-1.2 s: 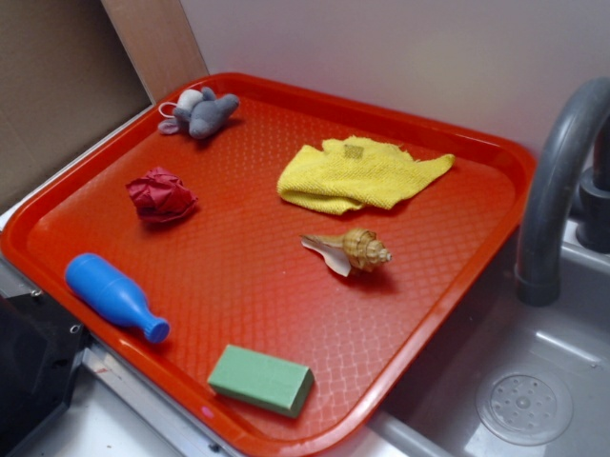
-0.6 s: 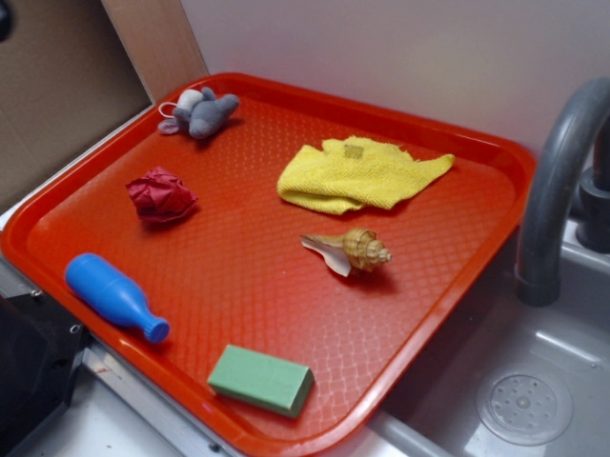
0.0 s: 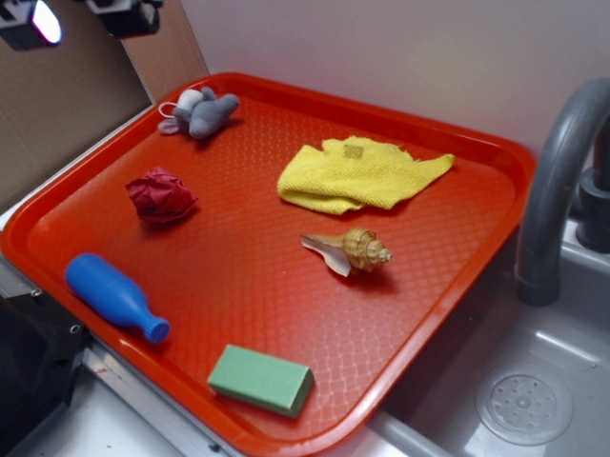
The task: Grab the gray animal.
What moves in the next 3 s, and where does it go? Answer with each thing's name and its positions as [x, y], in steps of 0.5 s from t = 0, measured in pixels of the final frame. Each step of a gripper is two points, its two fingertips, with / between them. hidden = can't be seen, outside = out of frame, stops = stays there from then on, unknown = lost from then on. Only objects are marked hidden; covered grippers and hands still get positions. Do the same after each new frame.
gray plush animal: [201, 113] [201, 113] [201, 113] [193, 117] [180, 103] [158, 69] [141, 63]
robot's right gripper: [72, 36]/[149, 28] [139, 79]/[209, 62] [183, 99]/[242, 84] [189, 120]/[233, 105] [199, 124]/[239, 119] [192, 59]/[228, 76] [171, 29]/[202, 54]

